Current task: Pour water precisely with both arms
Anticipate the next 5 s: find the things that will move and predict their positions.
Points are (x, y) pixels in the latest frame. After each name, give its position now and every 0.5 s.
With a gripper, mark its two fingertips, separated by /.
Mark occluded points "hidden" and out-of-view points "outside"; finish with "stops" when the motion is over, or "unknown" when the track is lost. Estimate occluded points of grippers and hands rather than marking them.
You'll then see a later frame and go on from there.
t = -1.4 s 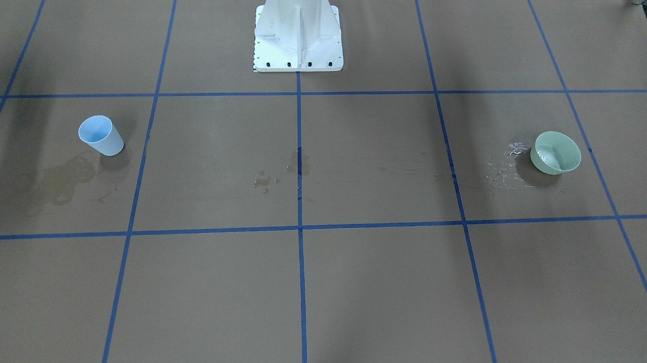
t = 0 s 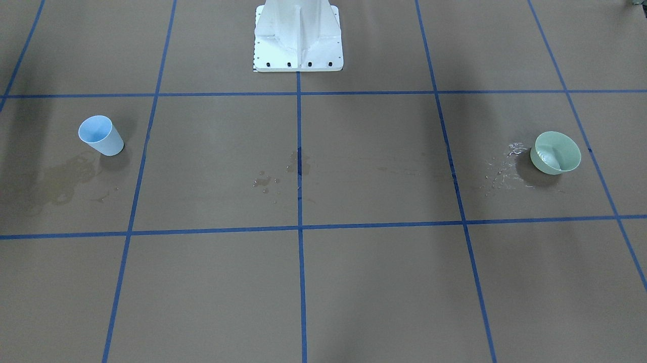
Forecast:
pale green bowl: (555, 153) (555, 153) (555, 153) (555, 153) (555, 153) (555, 154) (553, 159) (550, 164) (540, 176) (487, 194) (385, 202)
robot's left gripper: outside outside/(632, 143) (624, 151)/(594, 153) (595, 151)/(567, 152) (592, 150)/(564, 152) (585, 152)/(566, 153) (574, 156)/(570, 157) (563, 161)/(562, 162) (550, 177)/(549, 177) (449, 185)/(448, 186) (342, 182)/(342, 183)

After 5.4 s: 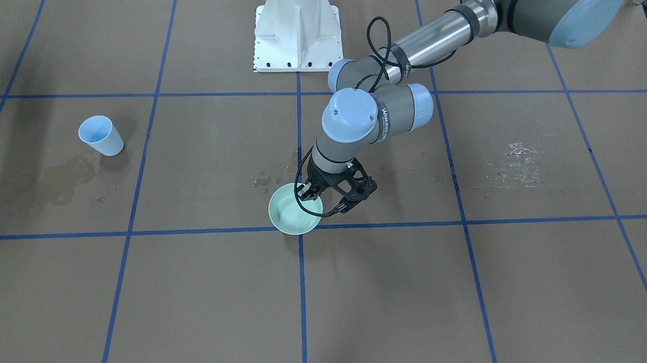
robot's left gripper: (315, 194)/(314, 194) (315, 194)/(314, 194) (321, 187)/(308, 195) (331, 173)/(299, 190) (337, 171)/(304, 188) (376, 152)/(342, 168) (471, 139)/(435, 149) (482, 138)/(446, 149) stops
robot's right gripper: outside outside outside outside outside (52, 91)/(9, 77) (81, 92)/(39, 81) (102, 92)/(63, 85) (116, 98)/(81, 93) (114, 108)/(78, 103) (113, 111)/(77, 108)

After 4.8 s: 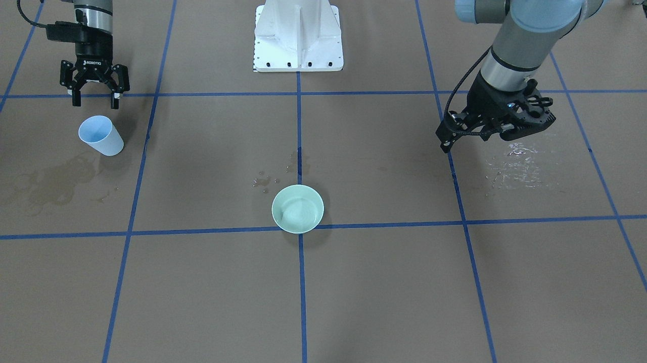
robot's right gripper: (114, 110)/(79, 106) (111, 114)/(75, 111) (116, 118)/(80, 115) (120, 121)/(85, 118) (118, 123)/(82, 120) (119, 126)/(83, 122) (118, 128)/(81, 124) (119, 134)/(82, 129) (113, 140)/(76, 133) (115, 142)/(78, 135) (113, 146)/(77, 138)

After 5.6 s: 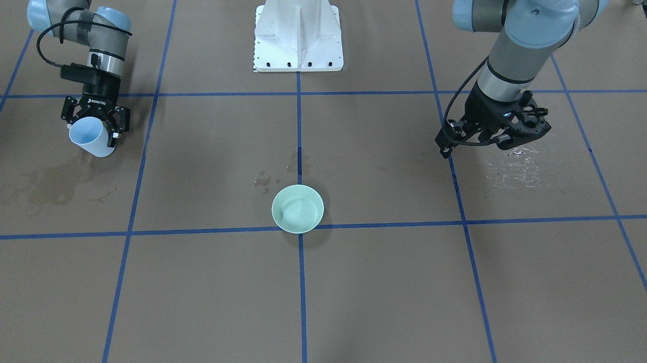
light blue cup: (92, 136) (94, 141) (100, 146) (147, 146) (190, 147) (218, 157) (245, 166) (264, 174) (271, 180) (279, 185) (279, 184)
robot's left gripper: (480, 142)/(445, 154) (480, 142)/(445, 154) (480, 142)/(444, 153) (485, 144)/(448, 152) (524, 151)/(483, 154) (552, 151)/(509, 153) stops
robot's right gripper: (110, 148)/(75, 140) (113, 153)/(86, 149) (116, 160)/(86, 159) (179, 161)/(146, 168) (235, 159)/(203, 168) (265, 170)/(236, 181) (272, 177)/(246, 190) (275, 180)/(251, 193) (281, 185)/(257, 198) stops

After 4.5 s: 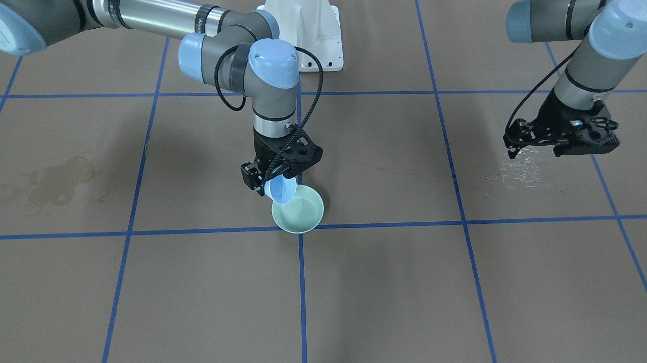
light blue cup: (279, 186) (279, 184) (279, 182) (276, 178) (271, 173) (273, 171) (283, 170) (270, 161) (247, 149) (165, 149) (72, 151)
robot's right gripper: (285, 185)/(263, 199) (283, 185)/(262, 199) (286, 184)/(266, 197) (280, 180)/(262, 193) (275, 175)/(259, 187) (277, 173)/(261, 185) (287, 171)/(269, 183) (304, 176)/(280, 187) (264, 160)/(232, 167) (138, 171)/(104, 166) (50, 168)/(20, 160)

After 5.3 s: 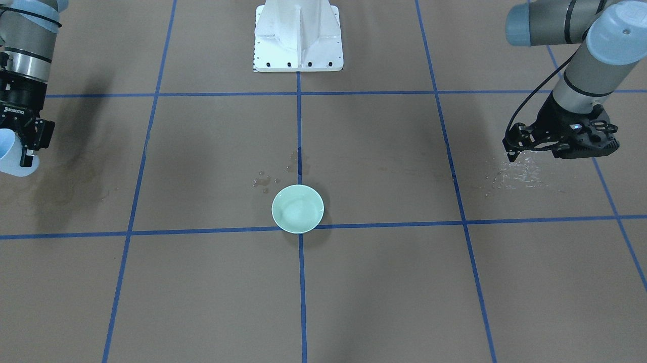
robot's right gripper: (21, 168)/outside (2, 166)/outside (14, 162)/outside (20, 161)/outside (27, 159)/outside (29, 158)/(0, 153) (29, 158)/outside (31, 154)/outside (16, 147)/outside (17, 146)/outside (24, 142)/outside

